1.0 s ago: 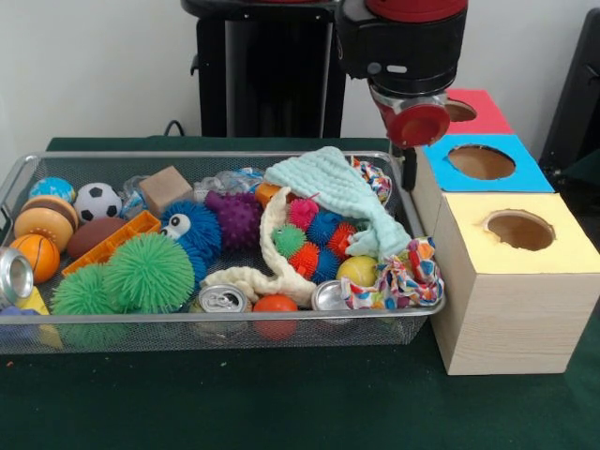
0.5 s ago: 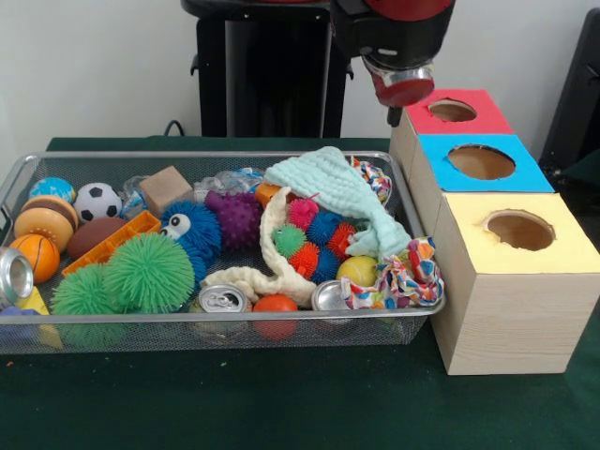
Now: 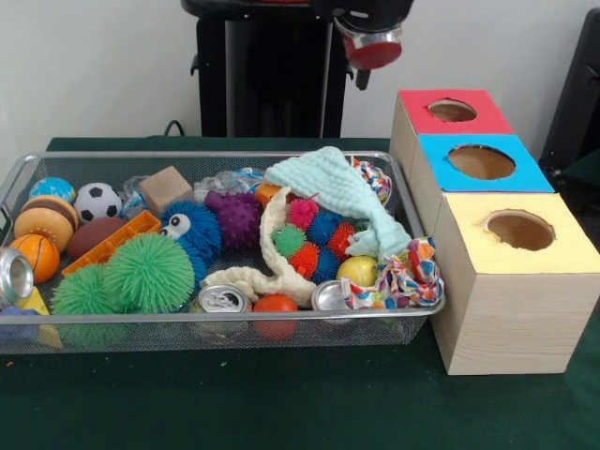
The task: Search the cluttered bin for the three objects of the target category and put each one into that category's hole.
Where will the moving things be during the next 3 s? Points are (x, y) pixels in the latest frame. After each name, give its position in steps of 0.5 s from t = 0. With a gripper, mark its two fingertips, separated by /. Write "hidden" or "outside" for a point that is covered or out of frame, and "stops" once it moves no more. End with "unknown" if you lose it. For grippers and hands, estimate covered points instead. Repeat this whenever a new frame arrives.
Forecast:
gripper: (352, 53)/(359, 82) (327, 59)/(334, 88) (346, 88)/(356, 114) (361, 112)/(372, 136) (351, 138)/(363, 160) (350, 154)/(365, 174) (361, 168)/(378, 187)

